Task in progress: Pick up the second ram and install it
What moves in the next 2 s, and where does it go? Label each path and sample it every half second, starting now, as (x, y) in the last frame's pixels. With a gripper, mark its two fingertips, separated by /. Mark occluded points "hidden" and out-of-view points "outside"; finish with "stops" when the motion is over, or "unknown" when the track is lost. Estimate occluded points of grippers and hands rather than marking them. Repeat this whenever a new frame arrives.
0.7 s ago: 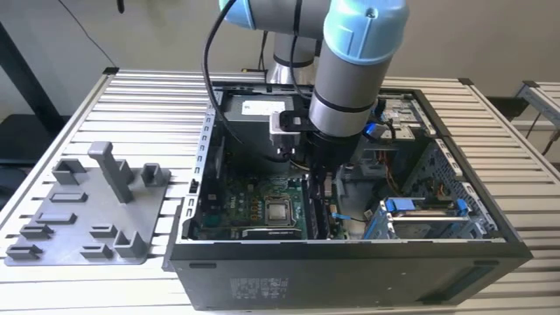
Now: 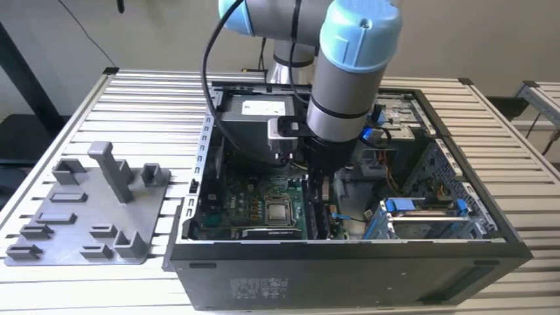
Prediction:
gripper: (313, 198)/(313, 198) (313, 199)/(313, 199) (314, 192)/(314, 192) (316, 184)/(316, 185) (317, 180)/(317, 180)

